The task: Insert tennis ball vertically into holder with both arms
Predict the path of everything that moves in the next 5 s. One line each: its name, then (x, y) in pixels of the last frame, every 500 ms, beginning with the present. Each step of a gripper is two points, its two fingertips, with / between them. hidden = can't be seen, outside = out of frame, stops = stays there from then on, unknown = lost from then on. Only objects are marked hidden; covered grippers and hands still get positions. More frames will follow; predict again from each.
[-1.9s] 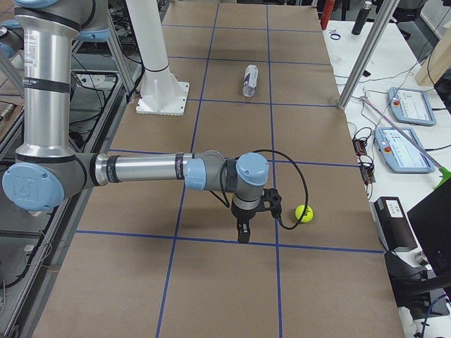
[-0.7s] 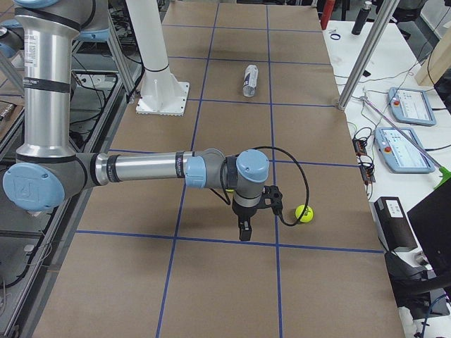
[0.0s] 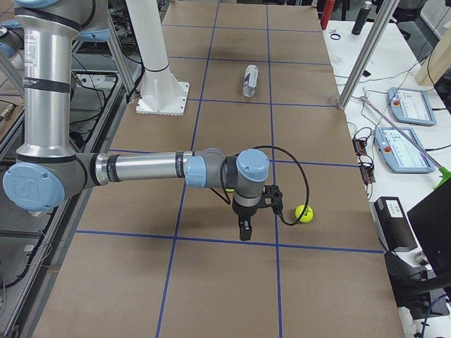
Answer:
robot's left gripper: outside (274, 4)/(266, 7) (286, 10)/(275, 14) (285, 33)/(271, 37) (275, 53)/(260, 55) (265, 69)/(249, 71) (256, 77)/(241, 78) (256, 82)/(240, 83) (257, 86)/(242, 88) (256, 89)/(241, 90) (253, 93)/(238, 94)

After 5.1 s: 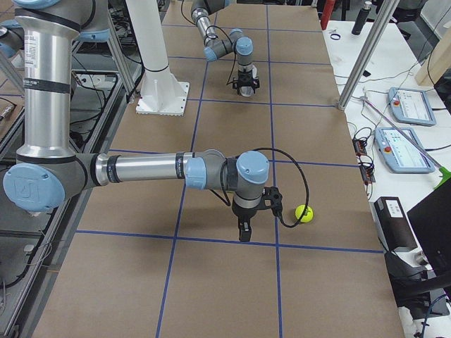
clear tennis ball can: (249, 80) (249, 80) (249, 79) (249, 75) (249, 71) (252, 72) (256, 76) (260, 81) (257, 84) (254, 86) (253, 87)
robot's left gripper: (252, 94)/(238, 94) (253, 95)/(238, 95) (253, 94)/(241, 94) (256, 84)/(243, 86) (258, 75)/(245, 79) (259, 63)/(246, 66) (270, 57)/(257, 60) (267, 68)/(255, 71) (263, 73)/(251, 76) (261, 75)/(249, 78) (261, 76)/(248, 79)
robot's right gripper: (240, 214)/(243, 238) (240, 214)/(243, 238) (239, 215)/(242, 238) (240, 214)/(243, 238) (240, 214)/(243, 237) (240, 213)/(243, 237) (240, 212)/(243, 236) (241, 212)/(244, 235) (241, 211)/(244, 235) (245, 206)/(247, 229) (249, 199)/(250, 222)

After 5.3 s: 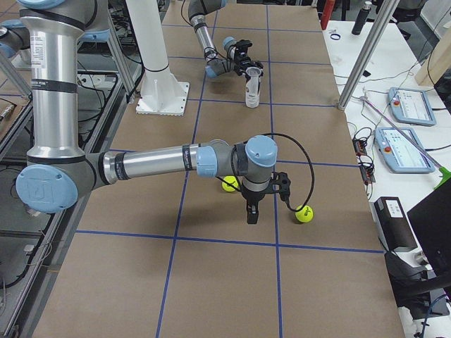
yellow tennis ball: (230, 183) (230, 183) (230, 183) (230, 183) (230, 183) (230, 183) (230, 183) (230, 183) (230, 183) (231, 178) (234, 166)
robot's right gripper: (249, 198)/(250, 221) (250, 196)/(251, 219) (250, 196)/(251, 219) (250, 196)/(251, 218) (250, 196)/(252, 218) (252, 184)/(253, 204) (251, 167)/(251, 184) (240, 161)/(239, 177) (232, 171)/(232, 186) (230, 176)/(231, 190) (234, 163)/(235, 173)

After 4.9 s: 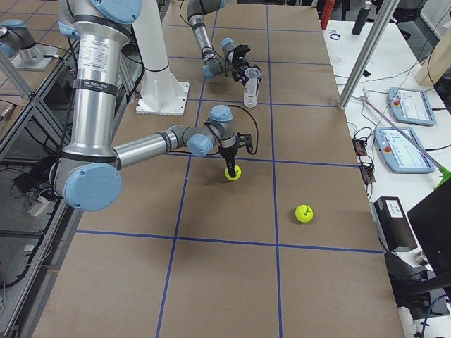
yellow tennis ball: (233, 173) (246, 129) (249, 95) (250, 63) (254, 57) (253, 57) (253, 58) (253, 58) (252, 69) hidden hidden
robot's right gripper: (233, 167)/(234, 178) (246, 126)/(245, 137) (253, 84)/(250, 94) (251, 59)/(248, 69) (256, 52)/(252, 61) (256, 54)/(251, 62) (255, 54)/(251, 63) (255, 54)/(251, 63) (256, 52)/(251, 64) (256, 54)/(251, 67) (265, 79)/(266, 92)

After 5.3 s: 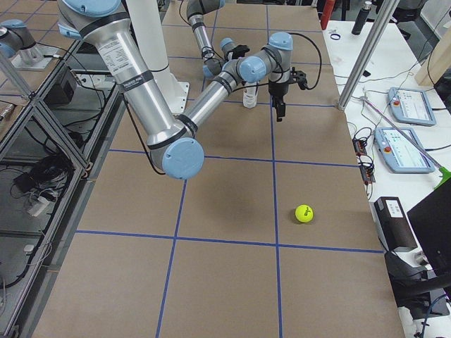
yellow tennis ball: (304, 213) (304, 213) (304, 214) (304, 214) (305, 213) (308, 199) (302, 146) (287, 110) (269, 82) (253, 60) (249, 60)
robot's right gripper: (274, 108)/(279, 121) (295, 158)/(305, 174) (301, 189)/(314, 205) (300, 200)/(313, 215) (300, 209)/(310, 220) (305, 195)/(314, 205) (304, 141)/(307, 154) (284, 82)/(281, 95) (265, 59)/(261, 70) (254, 54)/(250, 64) (250, 56)/(246, 64)

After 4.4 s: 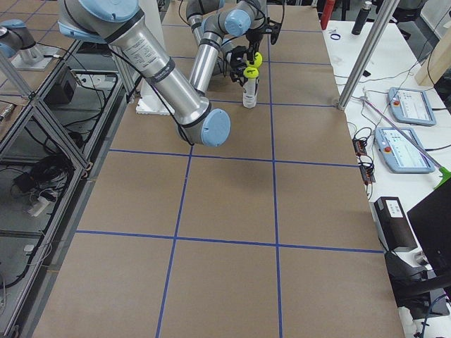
yellow tennis ball: (251, 72) (251, 72) (251, 80) (250, 98) stops
yellow tennis ball: (254, 60) (250, 60) (247, 63) (248, 65) (251, 63) (251, 64) (252, 65) (252, 66) (251, 69) (250, 71) (249, 81)
robot's right gripper: (256, 55)/(252, 65) (250, 54)/(247, 63) (248, 60)/(245, 68) (249, 60)/(246, 68) (251, 59)/(249, 67) (254, 61)/(252, 69) (254, 62)/(252, 69) (253, 62)/(251, 70) (252, 58)/(250, 70) (253, 59)/(251, 70) (250, 67)/(250, 71)

